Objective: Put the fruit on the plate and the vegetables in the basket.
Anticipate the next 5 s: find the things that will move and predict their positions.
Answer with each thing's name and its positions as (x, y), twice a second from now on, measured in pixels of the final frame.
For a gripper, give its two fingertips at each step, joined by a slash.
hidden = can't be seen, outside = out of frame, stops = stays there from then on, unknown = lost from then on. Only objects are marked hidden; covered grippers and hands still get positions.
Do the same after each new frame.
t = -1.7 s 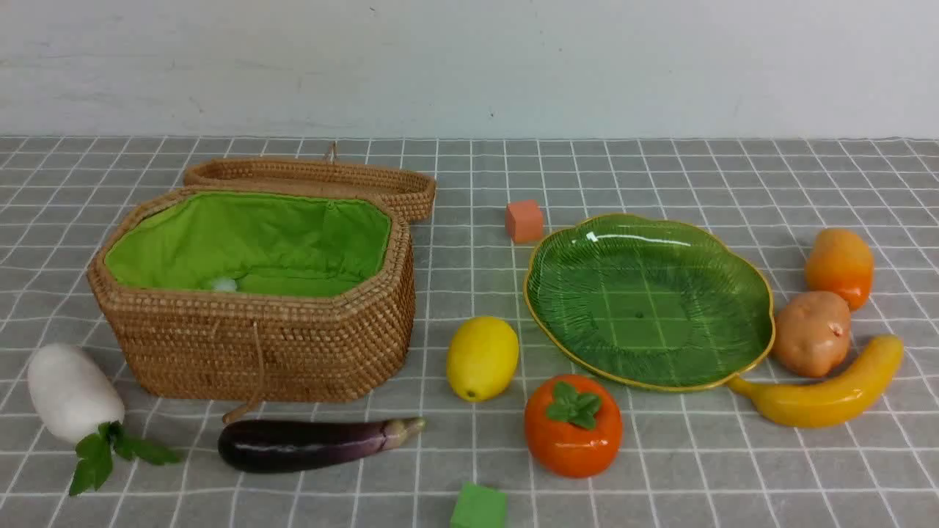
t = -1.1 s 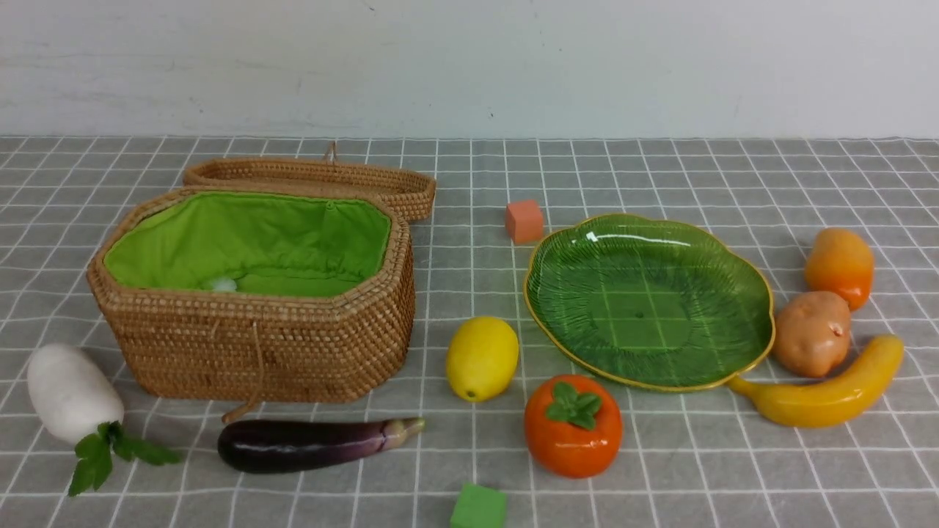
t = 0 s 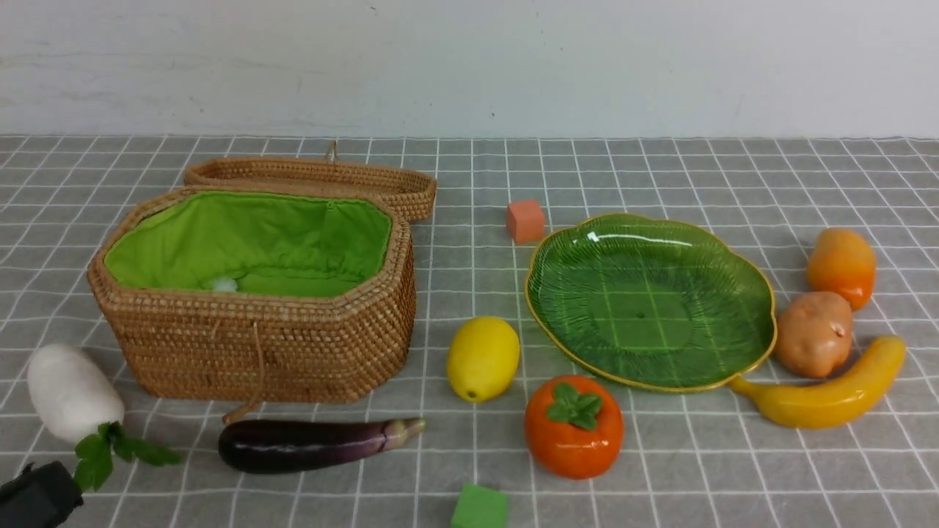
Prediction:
white radish with green leaves: (84, 406) (84, 406) (84, 406) (77, 412) (68, 418) (92, 378) (166, 266) (221, 214) (250, 251) (279, 287) (279, 287)
robot's left gripper: (65, 490)/(65, 490) (32, 442)/(32, 442) (50, 425)/(50, 425) (32, 419)/(75, 392) (40, 421)/(104, 379) (57, 451)/(111, 415) (33, 273)/(105, 273) (214, 181)/(242, 232) (225, 172)/(260, 240) (276, 367)/(277, 368) (288, 440)/(304, 509)

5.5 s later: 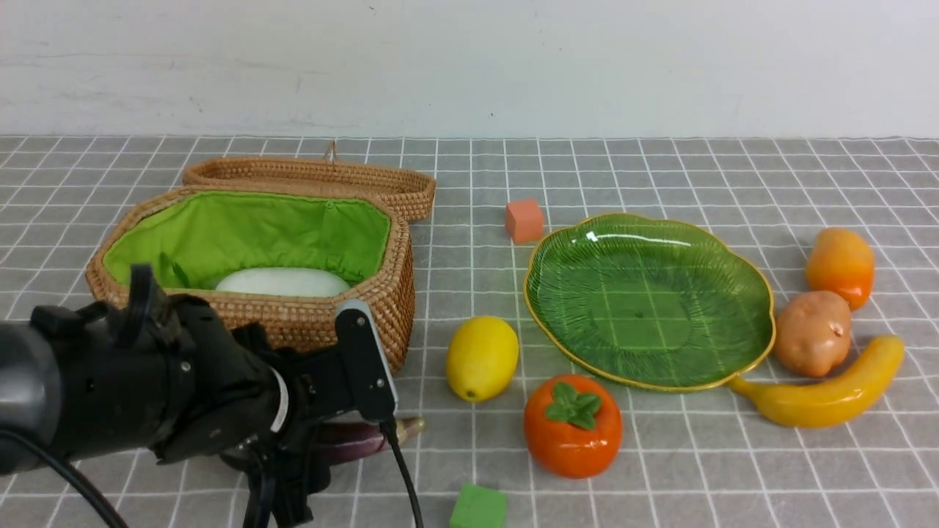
purple eggplant: (312, 444) (317, 434) (312, 366) (210, 235) hidden hidden hidden hidden hidden hidden hidden
yellow lemon: (483, 358) (483, 356) (483, 358) (483, 358) (483, 358) (483, 358) (478, 357) (474, 354) (493, 333) (615, 303) (663, 310)
robot's left gripper: (295, 407)/(313, 474) (296, 435)/(307, 479) (270, 330)/(288, 383) (193, 224)/(219, 270) (271, 280)/(311, 303) (481, 349)/(528, 377) (473, 322)/(528, 362) (462, 331)/(511, 363) (482, 302)/(536, 330) (622, 262)/(679, 285) (573, 179)/(644, 204)

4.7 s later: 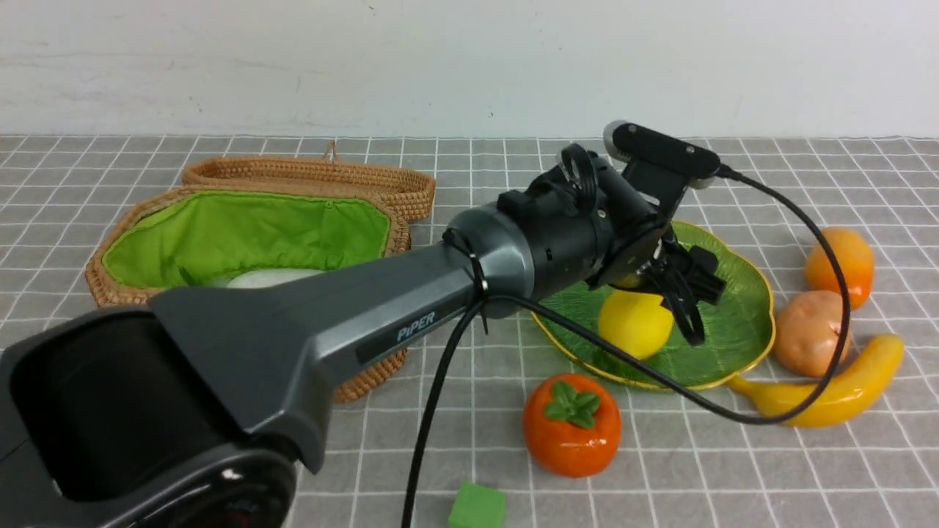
yellow lemon: (635, 321) (682, 302) (670, 292) (677, 298) (667, 293) (665, 290) (671, 290) (671, 294) (673, 296) (682, 294) (686, 293)
red-orange persimmon: (574, 425) (574, 425) (574, 425) (573, 425) (565, 422) (544, 418) (536, 417) (590, 340) (627, 301) (644, 326) (656, 330)
robot's left gripper: (617, 252)/(687, 283) (502, 130)/(540, 140) (237, 262)/(237, 262) (197, 449)/(197, 449) (203, 448)/(203, 448) (204, 447)/(204, 447) (204, 447)/(204, 447) (222, 394)/(222, 394) (227, 373)/(227, 373) stops
robot's right gripper: outside outside (719, 451)/(740, 453) (595, 418)/(656, 436) (572, 409)/(632, 438) (539, 412)/(598, 437) (514, 411)/(568, 428) (573, 306)/(627, 319) (596, 283)/(662, 298) (789, 308)/(832, 319) (825, 369)/(894, 400)

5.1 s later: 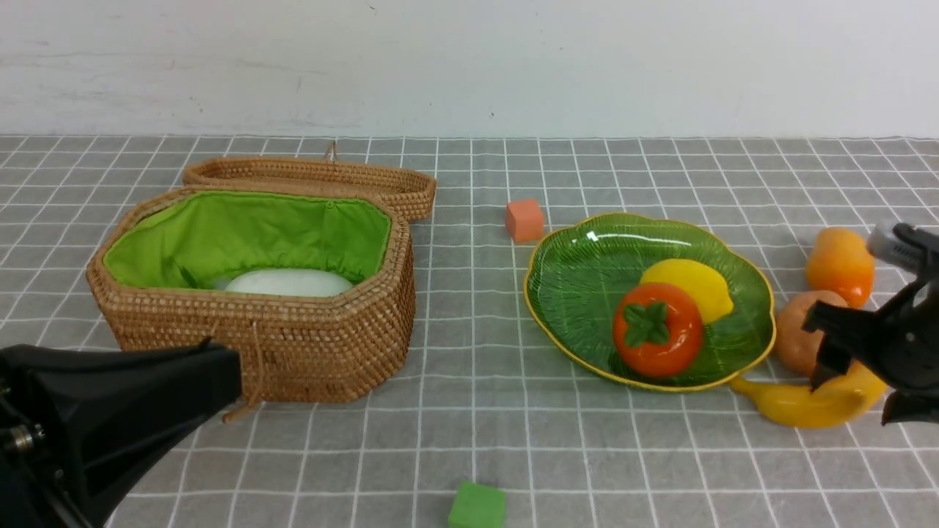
yellow lemon: (687, 293) (684, 289) (678, 284) (676, 279) (664, 271) (641, 259) (629, 254) stops
red-orange persimmon: (657, 330) (644, 323) (620, 304) stops
yellow banana: (829, 395) (830, 406) (871, 403) (878, 371) (749, 333) (679, 322) (668, 324) stops
brown potato: (811, 333) (807, 331) (787, 339) (792, 340) (795, 342) (797, 343) (798, 344) (774, 327) (580, 196) (303, 189) (305, 245)
green leaf-shaped plate: (648, 302) (643, 301) (627, 299) stops
robot's left gripper: (227, 371)/(228, 372) (225, 378)/(227, 379) (224, 381)/(227, 382) (223, 379)/(225, 381) (224, 375)/(227, 376) (224, 372)/(227, 374) (223, 370)/(227, 373) (223, 370)/(227, 373) (177, 400)/(182, 403) (32, 306)/(39, 306) (111, 281)/(118, 282)
robot's right gripper: (814, 377)/(881, 408) (810, 404)/(858, 427) (859, 425)/(902, 439) (807, 286)/(846, 305) (692, 294)/(730, 318) (762, 272)/(830, 290) (777, 311)/(845, 336) (764, 336)/(822, 355) (609, 193)/(664, 200) (244, 185)/(297, 163) (432, 126)/(482, 110)

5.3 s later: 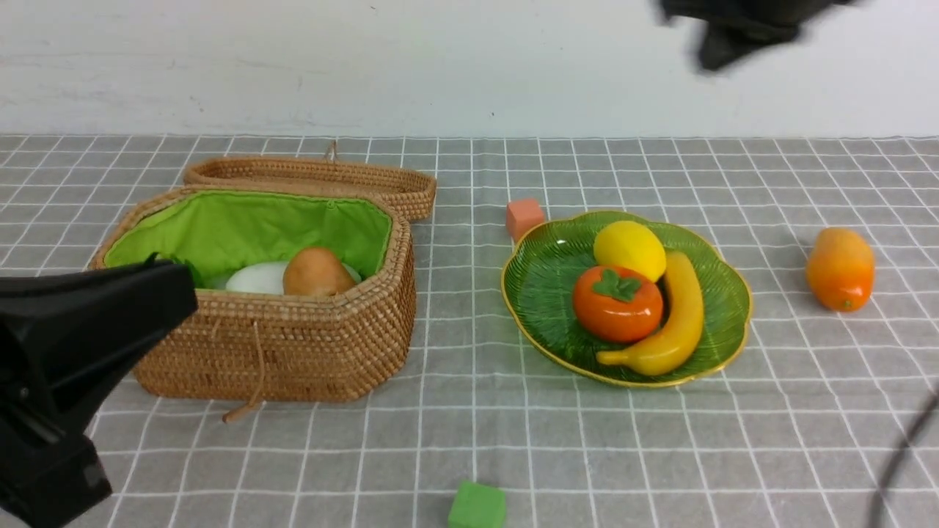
orange mango: (839, 268) (839, 268) (842, 262) (764, 245) (572, 220) (564, 253) (556, 277) stops
robot's left gripper: (179, 286)/(185, 289) (178, 302)/(184, 305) (172, 314)/(178, 316) (169, 319)/(175, 321) (169, 319)/(176, 322) (169, 320)/(176, 323) (167, 315)/(174, 318) (127, 393)/(133, 396) (121, 440)/(128, 445) (114, 451)/(122, 456) (113, 451)/(123, 457)
robot's right gripper: (711, 65)/(730, 62) (853, 224)/(924, 254) (811, 257)/(865, 280) (723, 184)/(778, 197) (542, 207)/(593, 214) (537, 227)/(594, 240) (657, 143)/(687, 148) outside outside outside outside

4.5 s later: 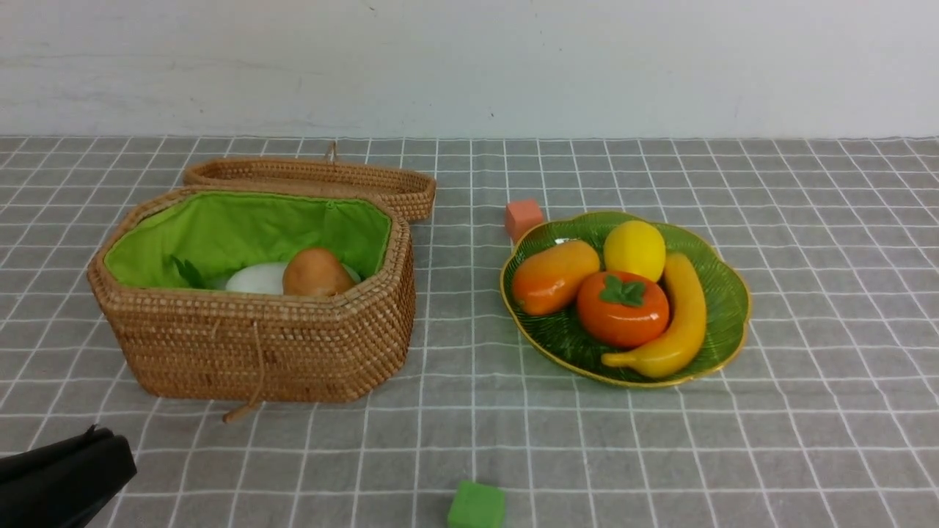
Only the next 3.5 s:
robot's left gripper: (114, 451)/(122, 456) (113, 451)/(123, 457) (111, 451)/(123, 458) (110, 450)/(124, 458) (46, 425)/(46, 425) outside outside outside

